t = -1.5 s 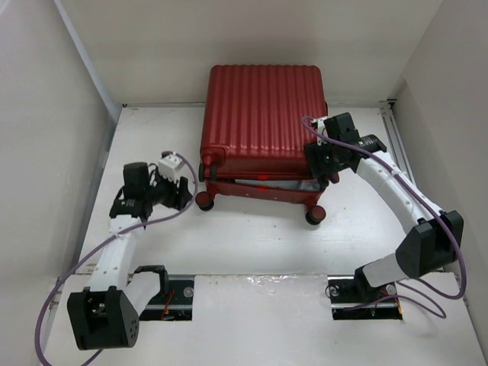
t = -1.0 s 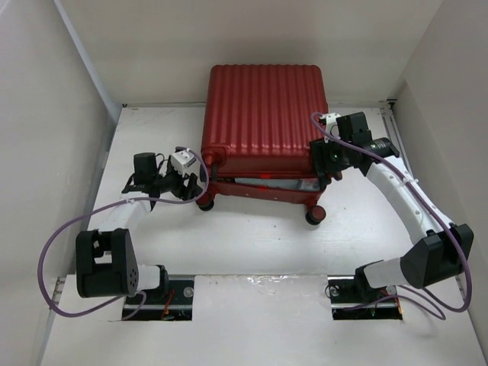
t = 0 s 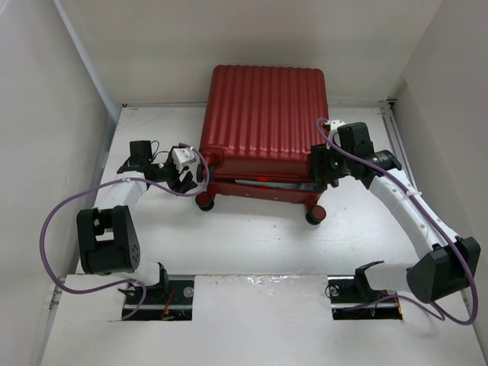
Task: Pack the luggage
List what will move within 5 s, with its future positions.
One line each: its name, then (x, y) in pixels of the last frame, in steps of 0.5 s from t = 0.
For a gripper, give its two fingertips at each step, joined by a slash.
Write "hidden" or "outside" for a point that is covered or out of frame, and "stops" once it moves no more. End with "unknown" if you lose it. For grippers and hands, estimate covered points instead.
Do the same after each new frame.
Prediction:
red hard-shell suitcase: (264, 138) (264, 138) (264, 139) (264, 139) (265, 139) (263, 144) (259, 149) (261, 151) (264, 154) (265, 154) (269, 152)
robot's left gripper: (190, 169)/(197, 184) (197, 169)/(202, 181) (202, 179)/(202, 180) (201, 169)/(206, 181) (202, 174)/(203, 175) (197, 184)/(197, 186) (195, 193)/(195, 195) (190, 196)/(190, 198) (196, 202)/(196, 203) (196, 205)/(196, 206) (211, 211)/(211, 212)
robot's right gripper: (309, 175)/(326, 171) (307, 175)/(325, 172) (307, 176)/(325, 174) (308, 178)/(326, 175) (309, 179)/(327, 177) (309, 183)/(327, 180) (308, 187)/(326, 184) (304, 201)/(323, 198) (291, 201)/(317, 187) (261, 220)/(278, 197) (246, 199)/(248, 196)

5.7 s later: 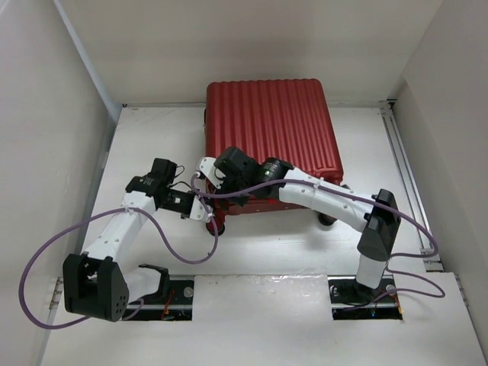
red hard-shell suitcase: (271, 149) (271, 147) (271, 147) (271, 147) (269, 144) (263, 137) (262, 136) (268, 136) (273, 134) stops
robot's left gripper: (219, 213)/(218, 214) (225, 213)/(224, 215) (224, 228)/(224, 229) (211, 222)/(210, 226) (210, 178)/(198, 207) (255, 181)/(232, 202) (246, 190)/(234, 198) (251, 189)/(241, 198) (273, 177)/(266, 191) (276, 176)/(271, 191) (276, 175)/(271, 190)
robot's right gripper: (230, 196)/(230, 196) (249, 200)/(268, 180) (320, 181)/(347, 172) (323, 192)/(348, 184) (330, 184)/(344, 179) (329, 171)/(341, 165) (330, 170)/(342, 163) (343, 148)/(369, 138) (267, 226)/(271, 222) (256, 210)/(268, 202) (258, 198)/(265, 195)

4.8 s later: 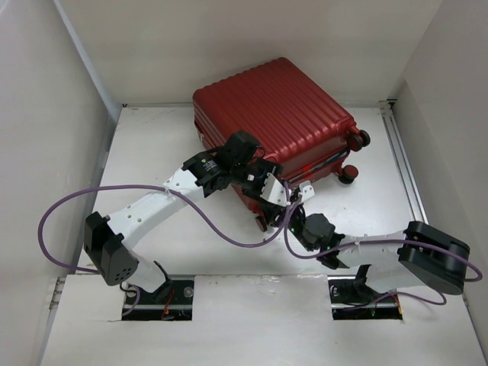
robot's left gripper: (276, 175)/(271, 190) (276, 175)/(271, 190) (275, 175)/(270, 190) (275, 174)/(271, 189) (275, 174)/(271, 189) (275, 174)/(271, 189) (275, 173)/(270, 188) (274, 171)/(269, 187) (273, 172)/(269, 187) (265, 180)/(258, 194) (244, 192)/(237, 205)
robot's right gripper: (258, 200)/(267, 196) (259, 198)/(259, 198) (250, 202)/(254, 201) (254, 204)/(260, 201) (256, 204)/(266, 200) (254, 204)/(268, 199) (261, 199)/(261, 199) (258, 198)/(262, 196) (261, 197)/(261, 197) (324, 179)/(324, 179) (358, 183)/(358, 183)

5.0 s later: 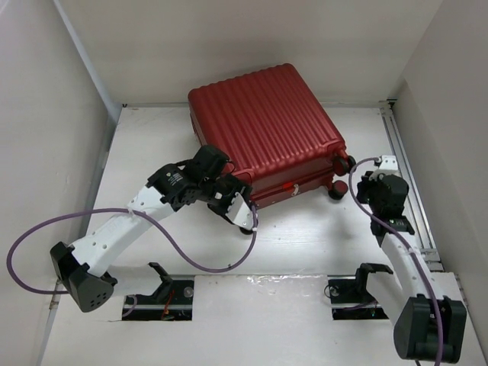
red hard-shell suitcase: (266, 138) (266, 138) (266, 138) (266, 138) (266, 138) (271, 141) (274, 142) (278, 143) (281, 143) stops
robot's left gripper: (244, 192)/(237, 205) (244, 191)/(238, 206) (244, 191)/(239, 206) (244, 191)/(239, 205) (244, 190)/(240, 205) (232, 196)/(232, 198) (231, 190)/(231, 193) (251, 203)/(273, 220) (243, 201)/(273, 208) (245, 201)/(261, 203) (222, 182)/(235, 183)
robot's right gripper: (358, 183)/(358, 183) (302, 209)/(315, 200) (291, 196)/(303, 189) (294, 189)/(299, 186) (297, 188)/(297, 188) (342, 179)/(342, 179) (348, 178)/(348, 178) (347, 183)/(347, 183) (348, 185)/(348, 185) (348, 186)/(348, 186) (342, 192)/(342, 192)

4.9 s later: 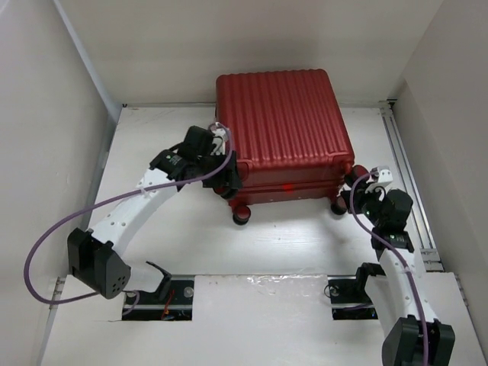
red hard-shell suitcase: (284, 140) (276, 138) (265, 130) (256, 124) (254, 124) (253, 124) (252, 124) (255, 132) (255, 143) (254, 138) (261, 130)
robot's left gripper: (227, 185)/(240, 185) (206, 173)/(217, 174) (184, 143)/(196, 147) (202, 130)/(218, 156) (258, 184)/(274, 209) (255, 174)/(278, 191) (266, 181)/(277, 189) (249, 195)/(257, 207) (197, 197)/(203, 209) (170, 180)/(177, 190) (156, 172)/(158, 174)
robot's right gripper: (344, 192)/(344, 192) (341, 187)/(341, 187) (319, 179)/(319, 179) (299, 179)/(299, 179) (290, 179)/(290, 179) (289, 179)/(289, 179) (289, 179)/(289, 179) (293, 190)/(293, 190) (339, 179)/(339, 179) (333, 183)/(333, 183) (336, 156)/(336, 156)

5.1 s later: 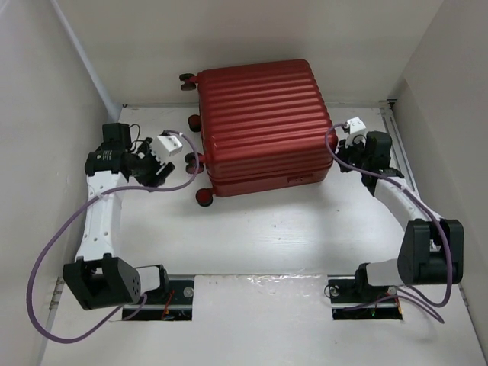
red hard-shell suitcase: (263, 129) (263, 130) (262, 130) (247, 138) (246, 138) (245, 138) (245, 140) (239, 146) (219, 163) (202, 180) (211, 182)
robot's left gripper: (154, 167)/(164, 180) (187, 150)/(195, 178) (200, 158)/(203, 170) (178, 164)/(180, 177) (178, 164)/(179, 177) (179, 164)/(180, 177) (173, 131)/(183, 141) (164, 122)/(178, 124) (176, 87)/(188, 95) (228, 107)/(235, 120) (263, 218)/(262, 234)
robot's right gripper: (334, 156)/(334, 156) (334, 159)/(334, 159) (334, 163)/(334, 163) (323, 171)/(323, 171) (310, 128)/(310, 128) (302, 104)/(302, 104) (301, 107)/(301, 107) (303, 123)/(303, 123) (285, 171)/(285, 171) (272, 217)/(272, 217) (286, 222)/(286, 222)

